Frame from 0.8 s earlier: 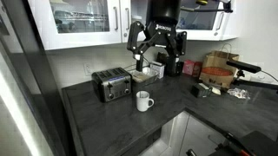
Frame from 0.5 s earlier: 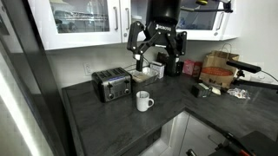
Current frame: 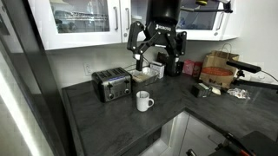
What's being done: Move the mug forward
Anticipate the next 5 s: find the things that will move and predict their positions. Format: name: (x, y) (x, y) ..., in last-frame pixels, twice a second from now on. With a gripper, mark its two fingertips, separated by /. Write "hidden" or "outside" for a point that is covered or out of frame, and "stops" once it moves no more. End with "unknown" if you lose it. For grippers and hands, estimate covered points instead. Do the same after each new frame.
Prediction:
white mug: (143, 101) (143, 101) (143, 101) (143, 101) (143, 101) (143, 101) (143, 101) (143, 101) (143, 102) (141, 103) (139, 105)
gripper: (168, 71)/(139, 70) (158, 74)/(135, 72) (150, 86)/(133, 83) (147, 95)/(133, 90) (146, 99)/(137, 92) (148, 101)/(142, 93) (147, 105)/(142, 97) (147, 105)/(144, 99) (145, 104)/(144, 102) (144, 103)/(143, 103) (141, 106)/(140, 105)

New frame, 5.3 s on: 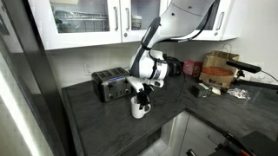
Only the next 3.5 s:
white mug: (139, 107) (139, 111) (140, 113) (141, 115) stops
gripper: (141, 109)/(140, 108) (142, 113)/(141, 112) (143, 116)/(142, 115) (143, 118)/(142, 116) (145, 119)/(144, 118) (146, 120)/(141, 115) (146, 113)/(136, 104) (151, 104)/(138, 97)

